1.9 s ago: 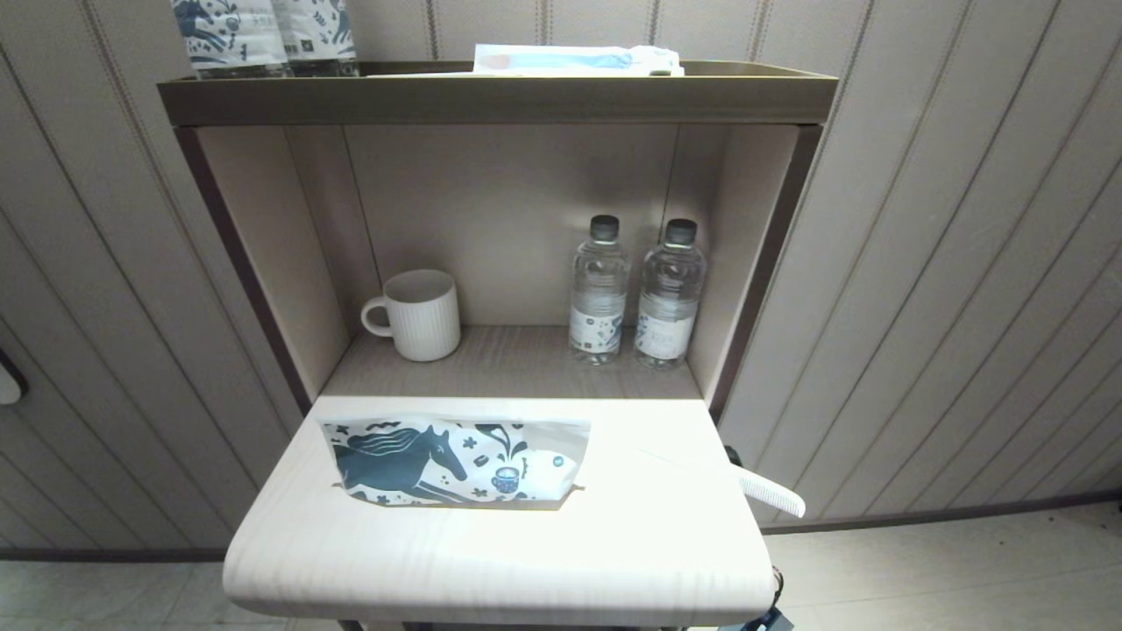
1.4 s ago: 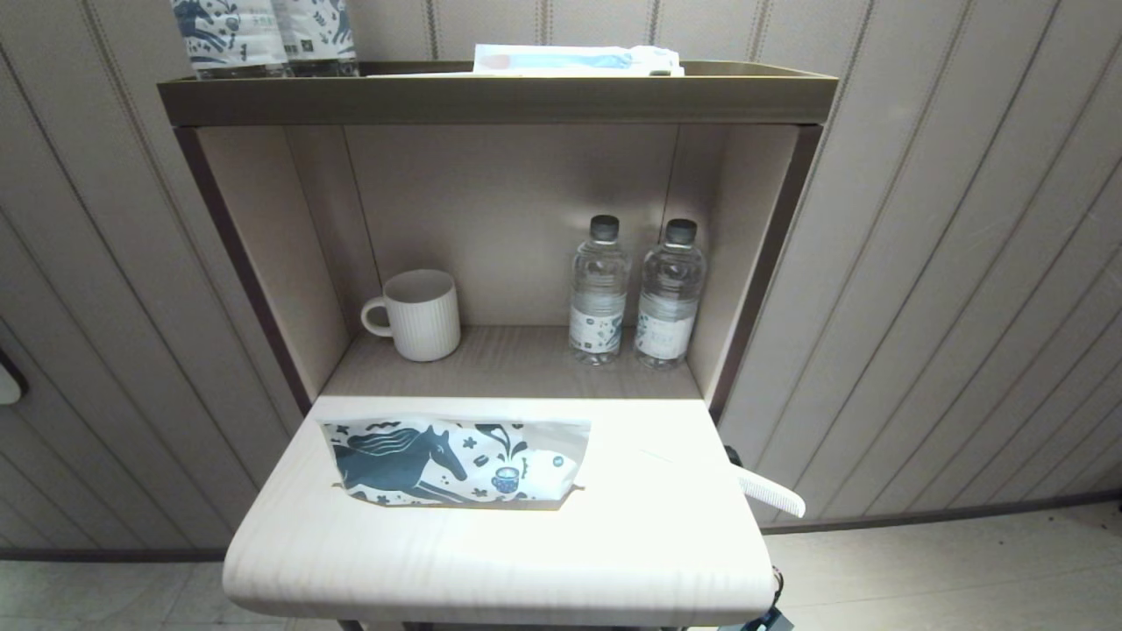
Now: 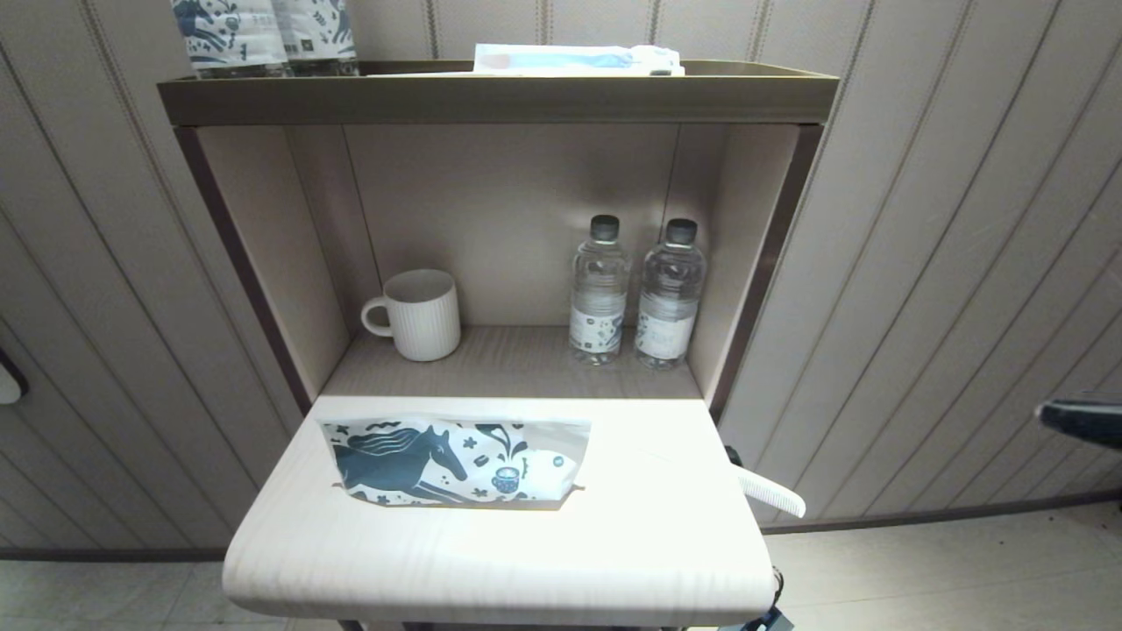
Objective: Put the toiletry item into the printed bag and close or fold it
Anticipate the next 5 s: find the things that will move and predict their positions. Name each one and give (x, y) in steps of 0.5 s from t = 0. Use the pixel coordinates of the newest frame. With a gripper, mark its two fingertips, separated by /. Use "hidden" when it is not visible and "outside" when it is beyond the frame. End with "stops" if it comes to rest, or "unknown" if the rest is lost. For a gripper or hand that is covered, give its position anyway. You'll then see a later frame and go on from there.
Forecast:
robot's right gripper: (1023, 414)/(1024, 413) (804, 444)/(806, 442) (686, 472)/(710, 451) (601, 501)/(651, 451) (562, 504)/(609, 439) (539, 486)/(584, 421) (530, 489)/(576, 420) (522, 493)/(568, 422) (518, 505)/(564, 430) stops

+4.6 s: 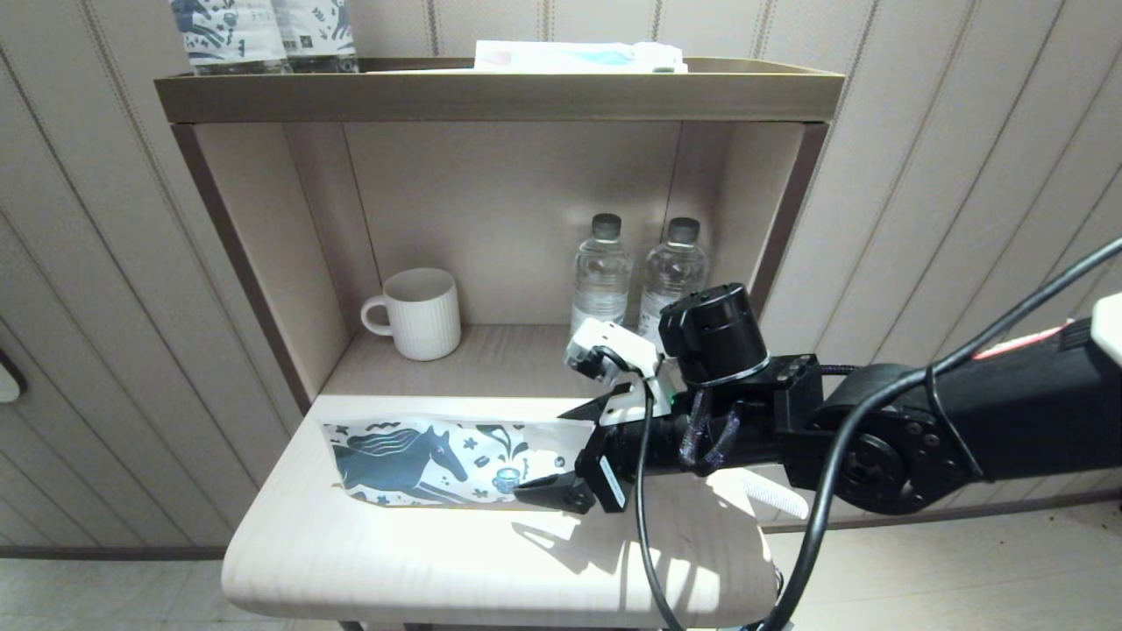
horse-printed zip bag: (456, 463) (461, 457) (467, 451) (473, 443) (493, 408) (553, 432) (524, 460) (445, 427) (402, 393) (406, 385) (402, 362)
robot's left gripper: outside outside outside outside outside outside (247, 311)/(248, 313) (380, 331)/(381, 332) stops
robot's right gripper: (513, 495)/(559, 421) (515, 502)/(561, 426) (523, 489)/(554, 437) (537, 461)/(539, 458) (554, 431)/(556, 429) (645, 442)/(646, 438) (629, 481)/(630, 476) (524, 451)/(526, 447) (470, 397)/(472, 393) (469, 392)/(471, 388) (456, 374)/(459, 370)

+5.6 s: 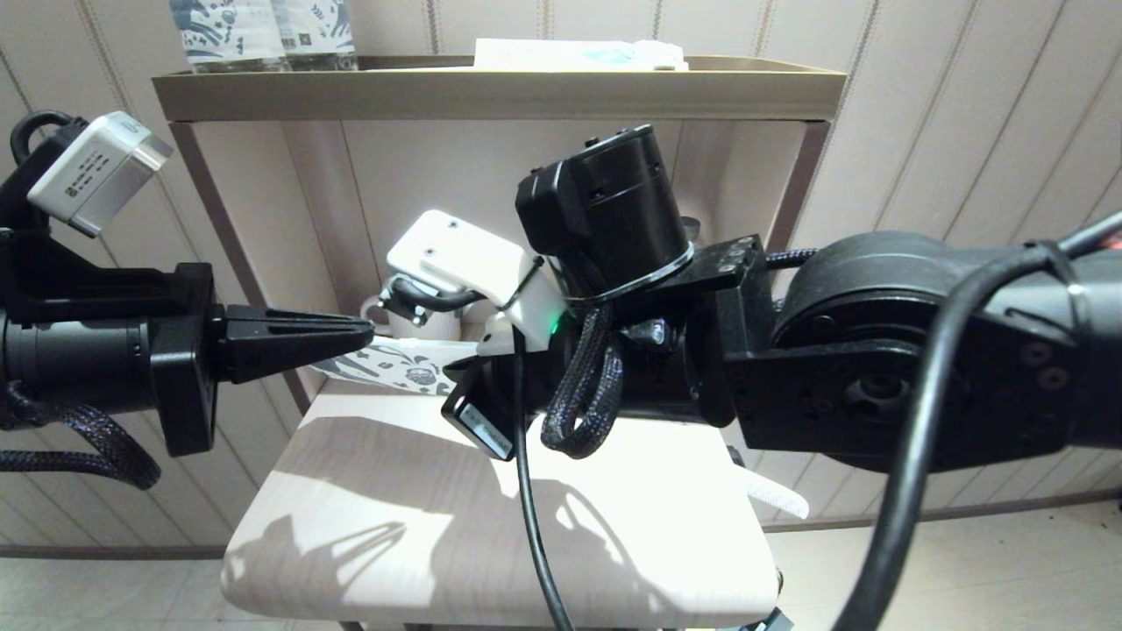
horse-printed zip bag: (396, 365) (386, 369) (380, 383) (376, 411) (370, 405) (352, 410) (342, 417) stops
robot's left gripper: (371, 327)/(371, 329) (372, 334)/(376, 345) (369, 338)/(383, 418) (385, 337)/(393, 457) (382, 343)/(380, 472) (380, 339)/(372, 468) (382, 328)/(368, 452) (389, 327)/(379, 440) (391, 328)/(381, 437) (389, 359)/(386, 386) (388, 374)/(388, 379)
robot's right gripper: (447, 371)/(450, 367) (443, 377)/(446, 374) (442, 386)/(445, 383) (450, 417)/(452, 413) (445, 407)/(448, 403) (423, 412)/(426, 408) (416, 417)/(418, 414) stops

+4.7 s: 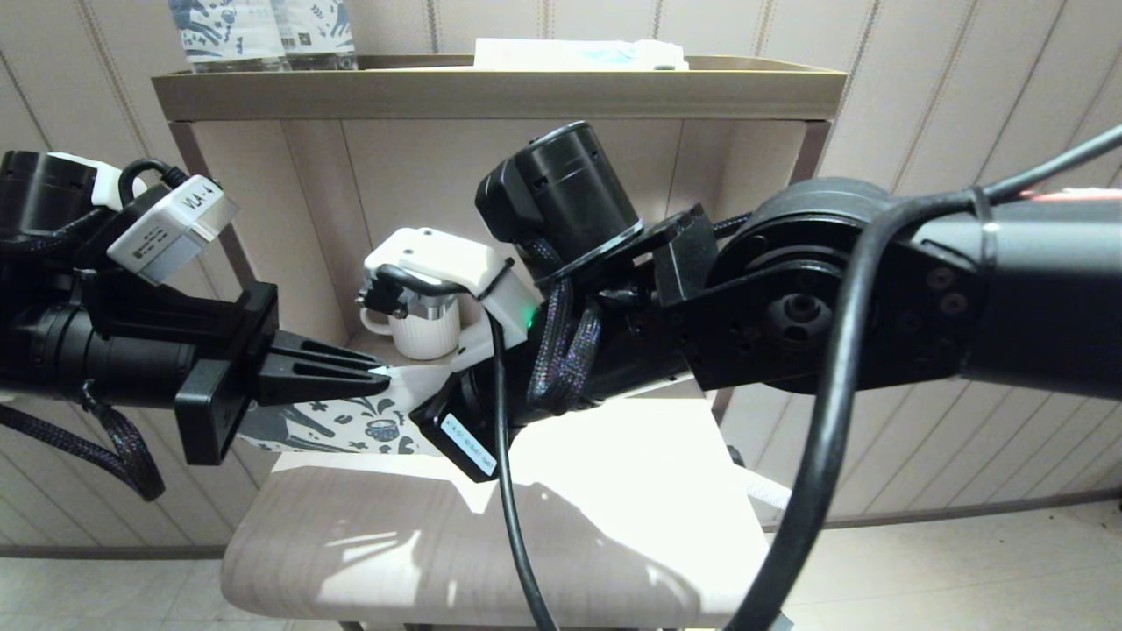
horse-printed zip bag: (342, 414) (345, 417) (388, 407) (438, 401) (499, 413) (520, 410) (535, 410) (542, 408) (544, 401) (537, 397) (524, 396)
robot's left gripper: (388, 371)/(388, 376) (389, 376)/(388, 381) (388, 373)/(388, 379) (388, 376)/(388, 381) (390, 380)/(389, 385) (393, 381)/(392, 387) (392, 377)/(392, 382) (393, 375)/(393, 380) (391, 373)/(391, 378) (394, 360)/(390, 400) (398, 347)/(391, 424)
robot's right gripper: (411, 420)/(413, 416) (417, 423)/(420, 419) (471, 405)/(473, 401) (530, 396)/(532, 392) (595, 417)/(596, 413) (620, 416)/(622, 412) (633, 412)/(635, 408) (635, 415)/(636, 411) (648, 404)/(649, 400) (633, 402)/(635, 398) (617, 401)/(619, 397)

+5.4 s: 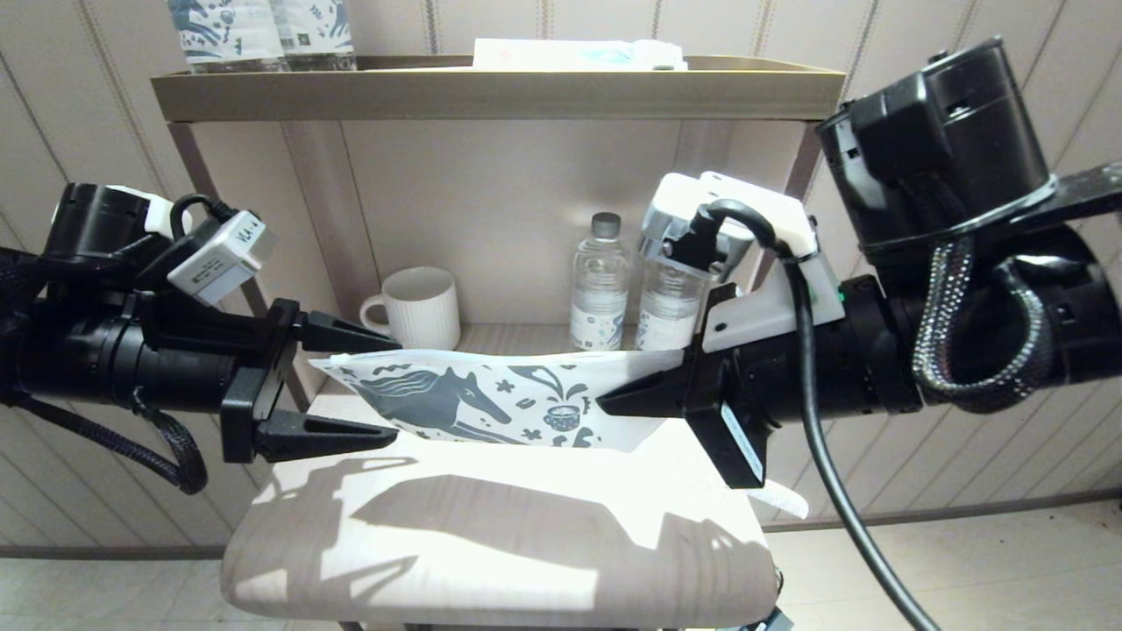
horse-printed zip bag: (503, 400) (498, 400) (492, 384) (451, 395) (439, 402) (447, 395) (451, 395) (454, 404) (471, 401) (495, 394) (487, 393)
robot's left gripper: (401, 345)/(394, 432) (400, 358)/(396, 415) (398, 384)/(397, 387) (396, 386)/(396, 388) (397, 386)/(397, 389) (396, 385)/(396, 388) (398, 385)/(398, 388) (398, 386)/(398, 388) (404, 383)/(403, 385) (409, 382)/(409, 384) (399, 399)/(400, 400)
robot's right gripper: (600, 406)/(601, 402) (596, 406)/(597, 402) (585, 401)/(586, 397) (519, 424)/(521, 420) (497, 426)/(499, 423) (533, 419)/(535, 415) (540, 422)/(544, 416) (526, 459)/(563, 393) (561, 486)/(609, 386) (634, 513)/(678, 396) (750, 534)/(788, 404)

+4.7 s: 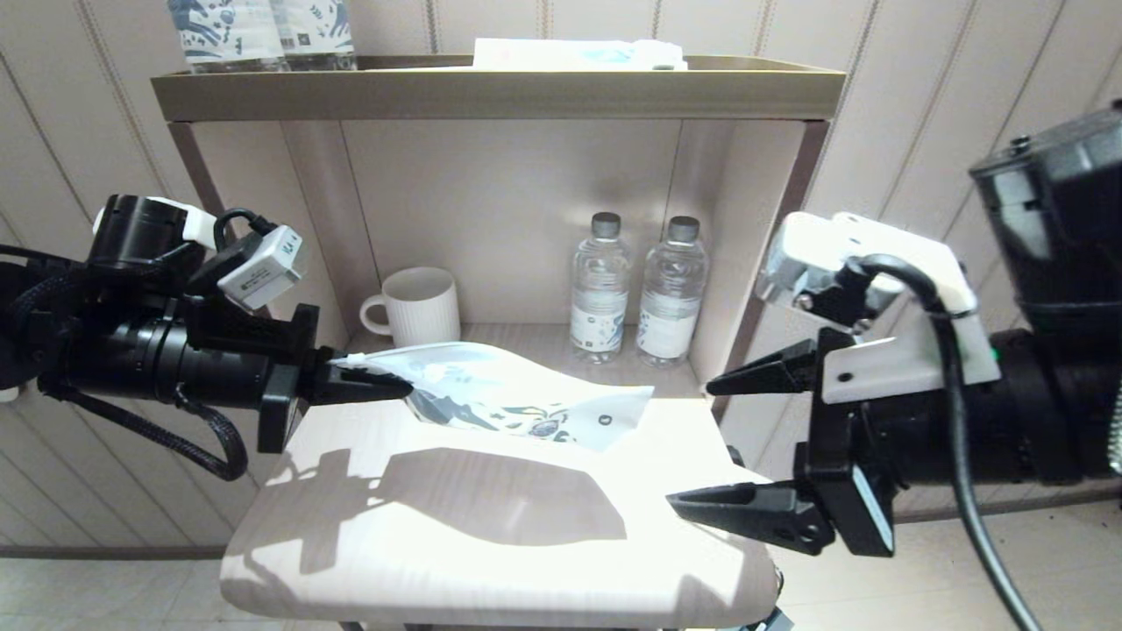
horse-printed zip bag: (496, 396) (482, 391) (468, 387) stops
robot's left gripper: (410, 381)/(410, 383) (393, 396)/(393, 397) (388, 396)/(389, 397) (390, 393)/(391, 394) stops
robot's right gripper: (670, 509)/(712, 390) (784, 531)/(835, 406) (889, 593)/(936, 471) (910, 546)/(912, 542) (911, 546)/(912, 542) (892, 572)/(894, 567) (854, 572)/(865, 535) (833, 611)/(859, 515) (787, 595)/(823, 490) (793, 577)/(838, 474) (788, 589)/(832, 483)

